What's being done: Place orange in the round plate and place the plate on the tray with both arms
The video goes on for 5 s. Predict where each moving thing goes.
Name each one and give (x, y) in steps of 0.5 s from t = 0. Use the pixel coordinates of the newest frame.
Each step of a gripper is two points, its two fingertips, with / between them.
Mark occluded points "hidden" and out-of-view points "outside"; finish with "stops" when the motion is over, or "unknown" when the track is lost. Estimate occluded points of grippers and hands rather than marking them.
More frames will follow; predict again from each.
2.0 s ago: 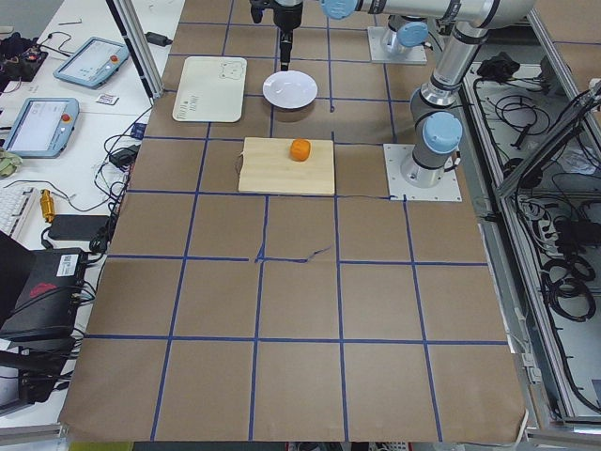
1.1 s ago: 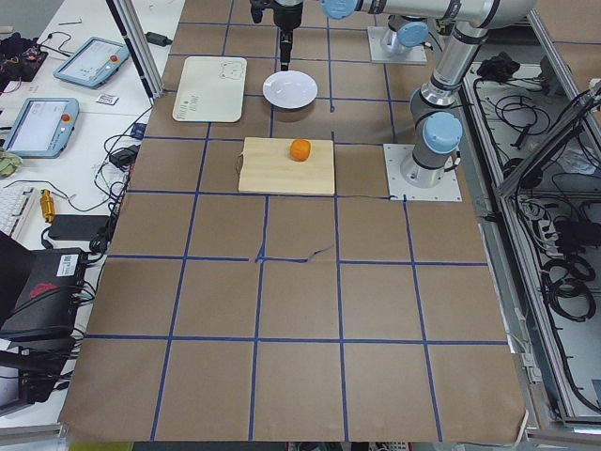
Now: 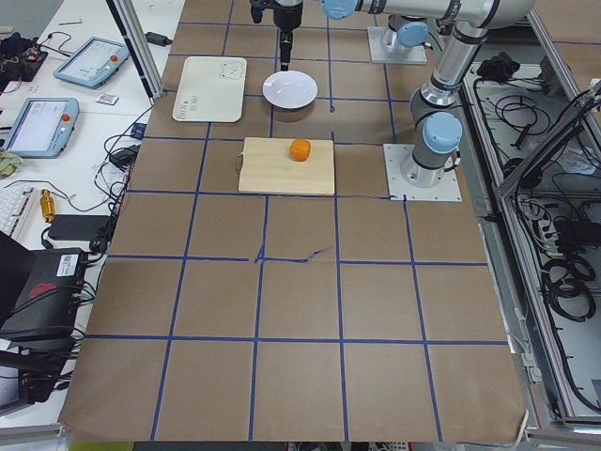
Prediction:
orange: (300, 150) (300, 150) (300, 150) (300, 150) (300, 150) (300, 150) (299, 137) (297, 118) (294, 99) (294, 94) (294, 91)
right gripper: (285, 70)/(285, 66) (285, 73)/(285, 69) (290, 92)/(290, 86) (295, 110)/(294, 104) (295, 130)/(298, 122) (293, 151)/(301, 140) (292, 145)/(301, 133) (292, 126)/(298, 115) (292, 107)/(295, 96) (288, 100)/(290, 90) (283, 95)/(285, 86)

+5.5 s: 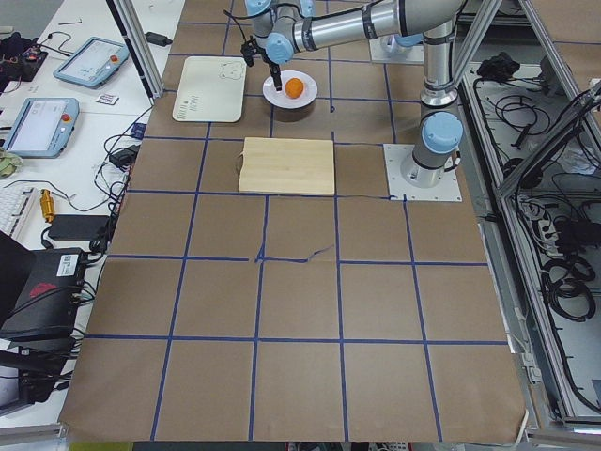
orange: (294, 88) (294, 88) (294, 88) (294, 88) (294, 88) (294, 89) (292, 89) (278, 80) (232, 76) (218, 80) (211, 84)
white round plate: (289, 89) (289, 89) (289, 89) (289, 89) (289, 89) (289, 90) (287, 90) (271, 78) (226, 74) (213, 78) (206, 82)
left gripper: outside outside outside outside outside (291, 78)/(291, 73) (290, 77)/(290, 73) (277, 67)/(277, 63) (233, 63)/(233, 60) (220, 67)/(221, 63) (215, 64)/(216, 59)
right gripper: (279, 90)/(280, 83) (276, 76)/(276, 70) (273, 67)/(274, 61) stops

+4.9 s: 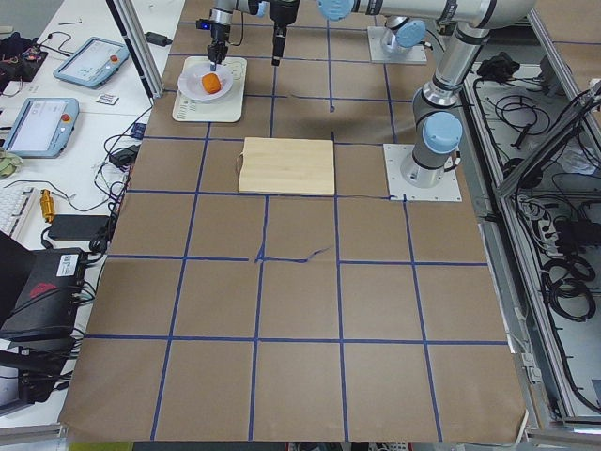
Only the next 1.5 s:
left gripper: (213, 70)/(214, 66) (224, 39)/(225, 34) (231, 17)/(232, 13) outside

